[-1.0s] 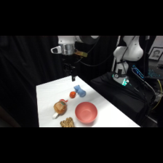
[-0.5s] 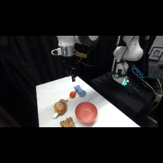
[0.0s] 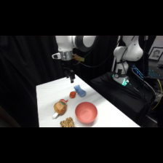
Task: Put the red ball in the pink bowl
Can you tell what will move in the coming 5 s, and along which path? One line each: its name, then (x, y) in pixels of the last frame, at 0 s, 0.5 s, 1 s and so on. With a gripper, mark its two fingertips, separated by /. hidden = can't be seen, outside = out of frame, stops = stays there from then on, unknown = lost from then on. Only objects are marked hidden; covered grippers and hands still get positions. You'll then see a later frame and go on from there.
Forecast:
red ball: (73, 95) (73, 95) (73, 95) (73, 95) (73, 95) (73, 95) (73, 95) (72, 95) (72, 94) (71, 93) (72, 90)
gripper: (67, 77)/(72, 82) (67, 81)/(70, 86) (67, 84)/(70, 89) (69, 85)/(72, 90) (70, 88)/(73, 93) (71, 90)/(74, 95) (71, 91)/(74, 95) (71, 93)/(73, 95) (72, 94)/(72, 94) (71, 92)/(71, 93) (71, 89)/(72, 89)

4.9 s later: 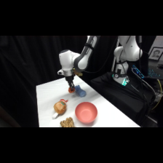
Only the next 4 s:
red ball: (72, 90) (72, 88) (74, 86) (77, 90) (82, 95) (85, 100) (86, 107) (87, 111) (86, 114)
gripper: (71, 90)/(71, 90) (72, 86)/(72, 86) (73, 86)/(73, 86) (77, 89)/(77, 90) (82, 94)/(82, 95) (85, 100)/(85, 100) (86, 106)/(86, 107) (87, 110)/(88, 111) (84, 106)/(87, 112)

